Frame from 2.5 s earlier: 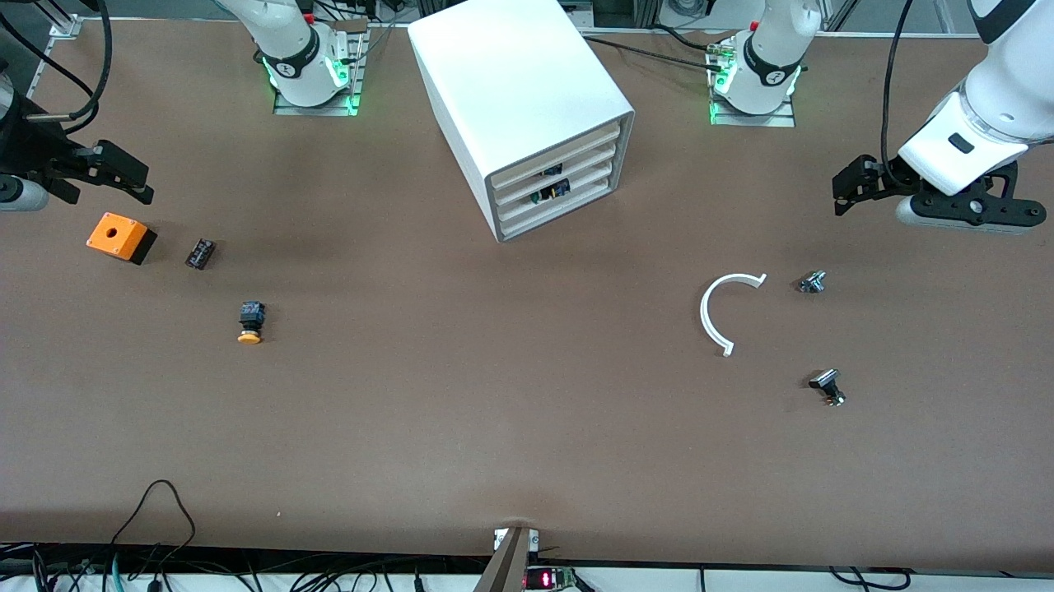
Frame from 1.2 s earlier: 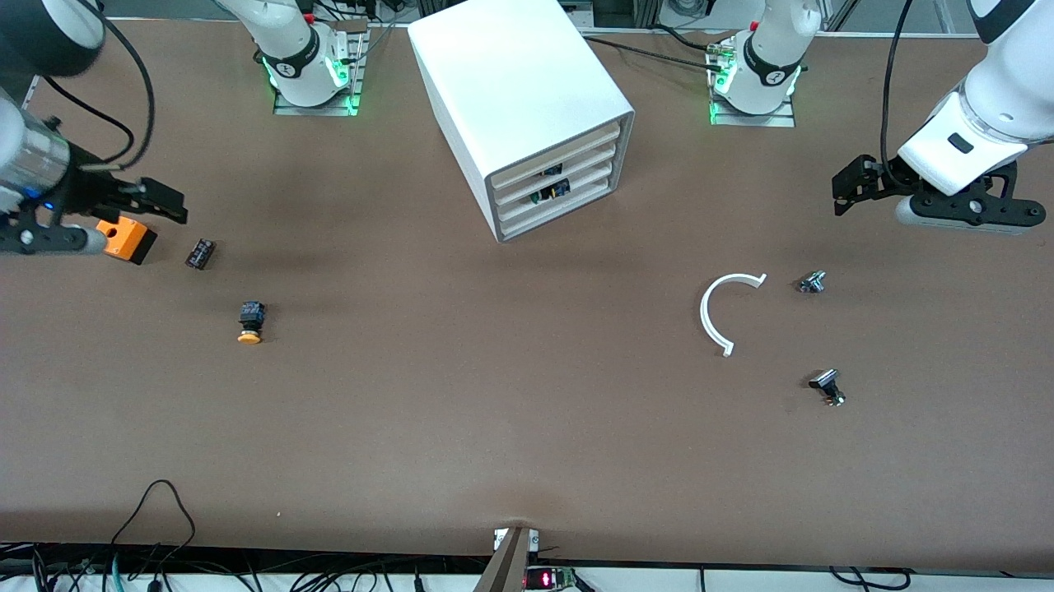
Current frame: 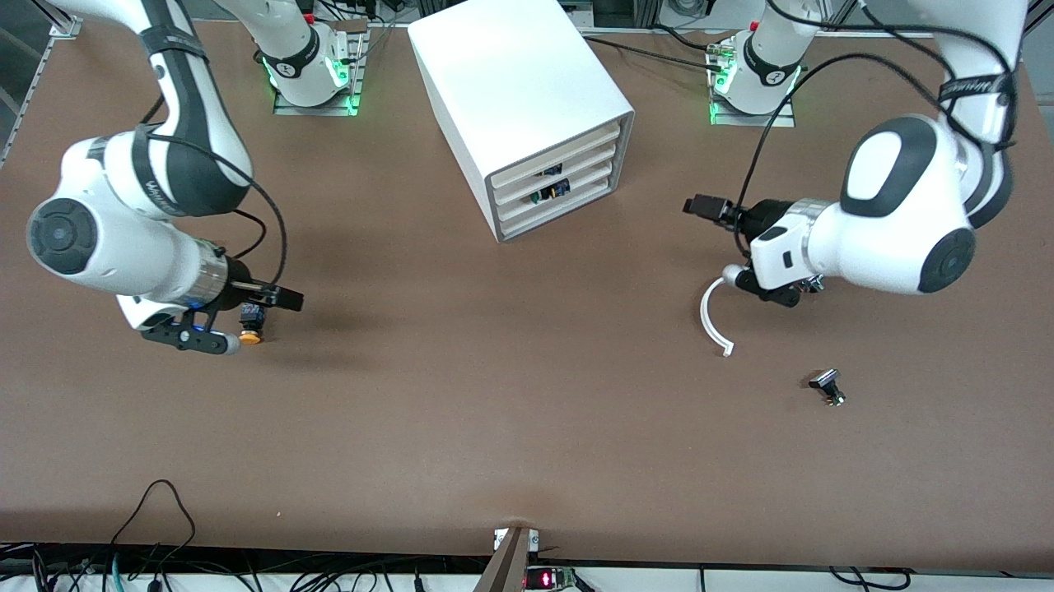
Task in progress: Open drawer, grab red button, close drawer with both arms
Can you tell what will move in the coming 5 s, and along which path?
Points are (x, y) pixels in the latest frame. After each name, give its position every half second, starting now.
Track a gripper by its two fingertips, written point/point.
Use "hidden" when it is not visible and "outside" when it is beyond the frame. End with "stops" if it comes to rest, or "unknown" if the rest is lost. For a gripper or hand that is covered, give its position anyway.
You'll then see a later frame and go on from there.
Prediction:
white drawer: (530, 100) (530, 100) (530, 100) (530, 100) (530, 100) (535, 110) (547, 137) (563, 167) (569, 180) (580, 197) (588, 211)
red push button: hidden hidden hidden hidden hidden hidden (557, 183) (576, 208) (582, 221) (594, 239) (603, 253)
robot's left gripper: (687, 205)/(726, 222) (631, 211)/(654, 230) (601, 188)/(613, 209) (586, 167)/(595, 187) (575, 163)/(580, 180) (567, 164)/(568, 166) (582, 180)/(583, 183) (601, 205)/(602, 208) (608, 217)/(608, 220) (618, 233)/(618, 236) (629, 249)/(630, 252)
robot's right gripper: (247, 295)/(296, 305) (294, 293)/(339, 310) (324, 284)/(366, 309) (346, 280)/(384, 308) (368, 282)/(404, 314) (392, 288)/(425, 323) (413, 288)/(445, 325) (438, 284)/(468, 323) (464, 276)/(493, 317) (490, 261)/(520, 302) (533, 240)/(560, 281)

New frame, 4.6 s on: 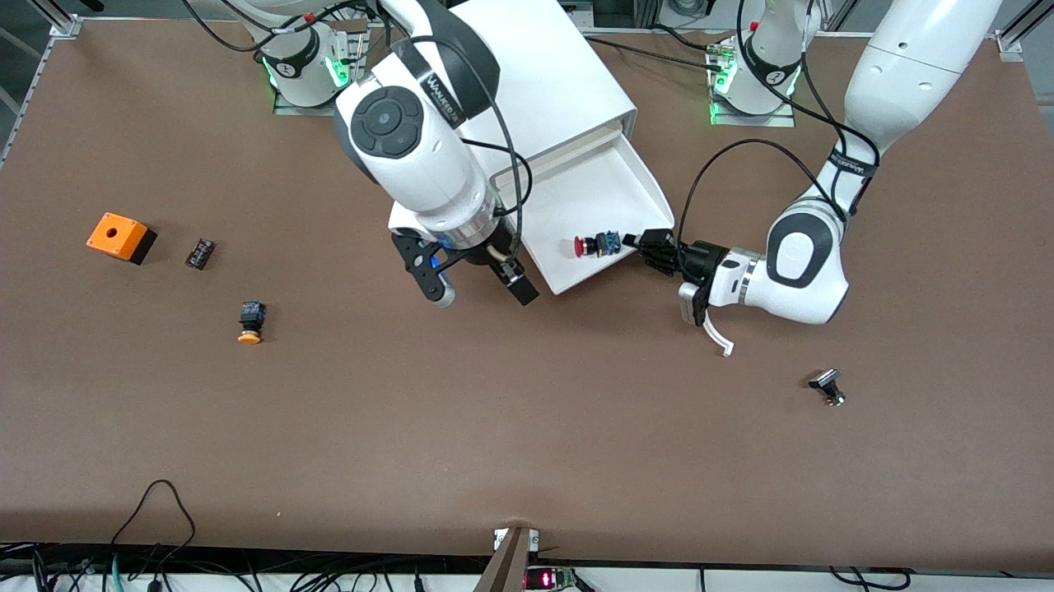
white drawer: (583, 202) (589, 214) (593, 222) stops
red push button: (598, 245) (605, 256) (611, 265) (610, 266) (609, 266) (609, 266) (609, 265) (602, 266) (517, 283) (434, 300) (363, 319)
robot's left gripper: (622, 239)/(623, 242) (632, 253)/(633, 256) (635, 261)/(636, 264) (650, 268)/(660, 283) (719, 267)/(747, 282) (793, 261)/(838, 277) (818, 265)/(869, 281) (817, 266)/(868, 281) (813, 265)/(864, 281) (776, 278)/(827, 283) (709, 303)/(755, 291)
robot's right gripper: (499, 255)/(529, 296) (545, 243)/(570, 285) (571, 250)/(592, 291) (594, 244)/(614, 283) (601, 248)/(618, 287) (606, 257)/(619, 292) (611, 266)/(618, 284) (606, 259)/(614, 278) (534, 281)/(549, 298) (428, 292)/(450, 301) (352, 316)/(376, 318)

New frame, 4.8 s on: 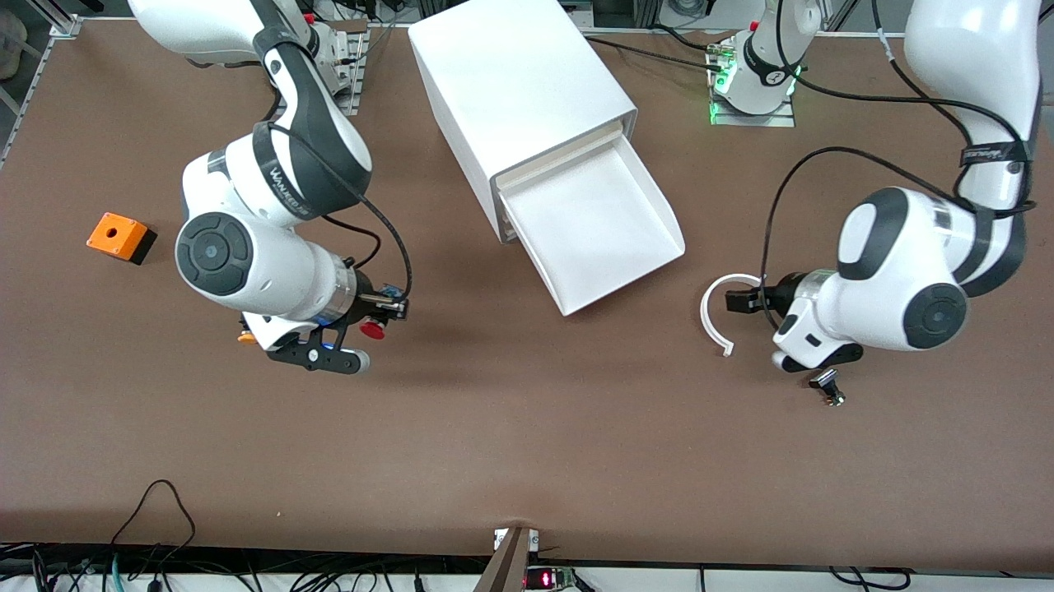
white drawer: (593, 222) (593, 222) (593, 222) (589, 217) (575, 194) (557, 162) (546, 138) (538, 118) (534, 109) stops
red push button: (382, 314) (319, 329) (291, 328) (294, 326) (303, 327) stops
robot's left gripper: (727, 297)/(774, 288) (673, 308)/(716, 291) (648, 305)/(688, 284) (619, 288)/(659, 268) (602, 261)/(643, 244) (582, 231)/(625, 217) (568, 211)/(611, 199) (561, 198)/(602, 188) (562, 196)/(604, 186) (619, 243)/(664, 232) (663, 263)/(715, 252)
robot's right gripper: (371, 309)/(396, 314) (307, 330)/(330, 328) (282, 324)/(301, 321) (286, 323)/(305, 319) (296, 325)/(314, 320) (278, 338)/(315, 327) (238, 349)/(283, 334) (187, 317)/(240, 303) (141, 269)/(200, 259) (94, 213)/(160, 206) (88, 195)/(154, 193)

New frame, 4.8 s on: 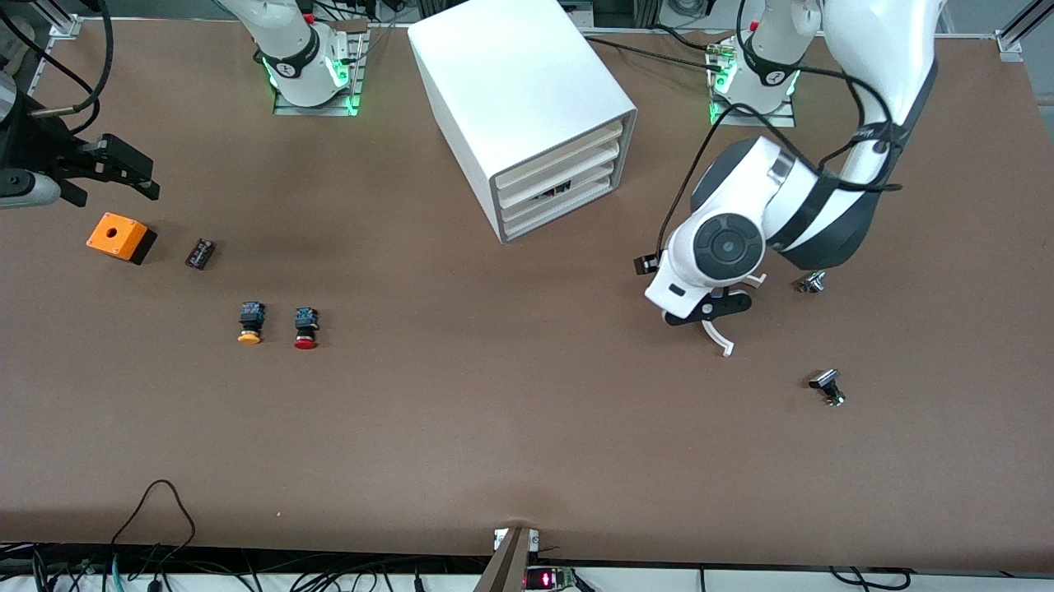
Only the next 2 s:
robot's left gripper: (650, 262)/(700, 251) (754, 267)/(815, 269) (868, 249)/(933, 253) (862, 214)/(929, 217) (864, 217)/(931, 220)
robot's right gripper: (87, 201)/(154, 195) (81, 186)/(149, 187) stops

